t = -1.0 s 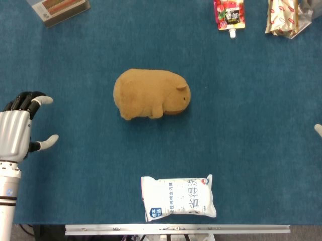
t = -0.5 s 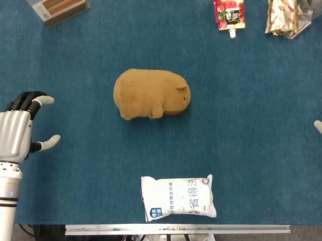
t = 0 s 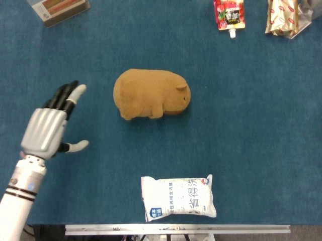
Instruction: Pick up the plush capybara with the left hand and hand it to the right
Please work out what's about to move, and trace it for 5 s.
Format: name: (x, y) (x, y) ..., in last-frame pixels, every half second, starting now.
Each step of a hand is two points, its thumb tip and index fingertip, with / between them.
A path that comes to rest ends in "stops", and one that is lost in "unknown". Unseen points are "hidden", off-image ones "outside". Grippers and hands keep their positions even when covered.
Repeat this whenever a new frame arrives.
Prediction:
brown plush capybara: (151, 93) (151, 93) (151, 93) (152, 93) (152, 94) (149, 97) (153, 96) (171, 99) (190, 114) (201, 126) (204, 129)
left robot hand: (88, 143)/(85, 87) (114, 133)/(119, 79) (128, 128)/(137, 76) (137, 122)/(148, 71) (143, 117)/(151, 72) (141, 116)/(145, 80) (145, 114)/(146, 78) (159, 119)/(160, 80) (175, 134)/(179, 93) (183, 145)/(190, 103) (185, 147)/(192, 105)
right robot hand: outside outside outside outside outside outside outside (288, 125)/(301, 83) (250, 131)/(253, 89) (234, 144)/(226, 102) (236, 144)/(229, 108)

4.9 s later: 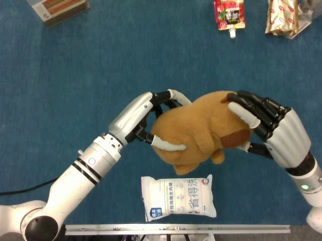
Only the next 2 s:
brown plush capybara: (204, 129) (204, 132) (207, 130) (211, 124) (214, 122)
left robot hand: (185, 147)/(192, 105) (184, 147)/(192, 105) (183, 149)/(192, 92) (178, 144)/(181, 75) (170, 139)/(171, 69)
right robot hand: (235, 144)/(229, 105) (236, 146)/(228, 120) (240, 145)/(232, 118) (242, 144)/(236, 116) (245, 144)/(240, 115)

